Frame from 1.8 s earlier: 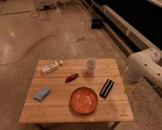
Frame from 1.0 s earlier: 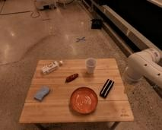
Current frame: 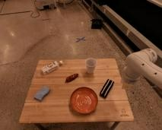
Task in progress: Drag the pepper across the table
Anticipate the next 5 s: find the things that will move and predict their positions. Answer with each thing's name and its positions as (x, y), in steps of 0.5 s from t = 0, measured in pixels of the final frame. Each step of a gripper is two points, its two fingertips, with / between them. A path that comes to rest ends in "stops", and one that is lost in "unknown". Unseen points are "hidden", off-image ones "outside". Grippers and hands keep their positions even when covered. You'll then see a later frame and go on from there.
robot's right gripper: (122, 89)/(120, 79) (119, 89)/(117, 79) (122, 89)/(120, 79) (118, 88)/(116, 79) (116, 87)/(114, 78) (116, 87)/(114, 78) (112, 87)/(110, 78) (112, 85)/(109, 76) (109, 84)/(106, 75) (106, 83)/(103, 74) (104, 82)/(101, 73)

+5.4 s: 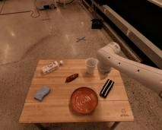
robot's right gripper: (101, 80)/(97, 72) (98, 80)/(95, 72) (97, 79)/(93, 71) (95, 78)/(91, 71) (90, 77)/(86, 70) (88, 77)/(83, 70) (85, 76)/(80, 69) (83, 74)/(78, 68) (82, 75)/(77, 69) (80, 75)/(75, 69) (81, 74)/(75, 69)

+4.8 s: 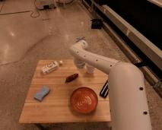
robot's right gripper: (81, 74)/(76, 69) (80, 74)/(74, 69) (79, 74)/(73, 69) (78, 73)/(73, 68) (77, 73)/(72, 69) (77, 73)/(72, 69) (77, 74)/(72, 70) stops

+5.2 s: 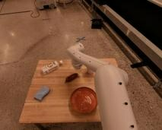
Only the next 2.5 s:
robot's right gripper: (79, 74)/(74, 70) (80, 74)/(75, 69) (82, 74)/(77, 69) (80, 75)/(76, 70) (81, 75)/(76, 70) (82, 77)/(73, 69)

